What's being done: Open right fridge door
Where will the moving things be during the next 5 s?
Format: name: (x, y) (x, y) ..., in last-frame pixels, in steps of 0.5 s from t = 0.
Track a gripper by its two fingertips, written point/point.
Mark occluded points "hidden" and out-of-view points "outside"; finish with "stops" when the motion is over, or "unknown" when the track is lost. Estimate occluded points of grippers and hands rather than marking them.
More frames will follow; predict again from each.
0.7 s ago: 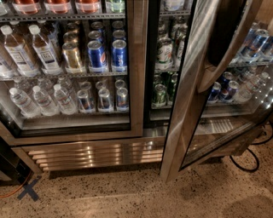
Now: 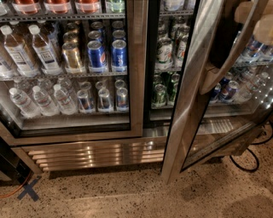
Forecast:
glass fridge door with steel frame: (224, 81) (226, 84) (228, 86) (229, 88) (230, 90) (231, 91) (231, 91) (232, 93) (235, 101) (237, 112) (240, 122)
robot gripper: (235, 14)/(255, 31) (238, 15)/(250, 26) (241, 16)/(245, 20) (244, 16)/(247, 20) (247, 16)/(250, 21) (249, 17)/(252, 21) (249, 17)/(252, 21) (253, 17)/(263, 22) outside outside outside

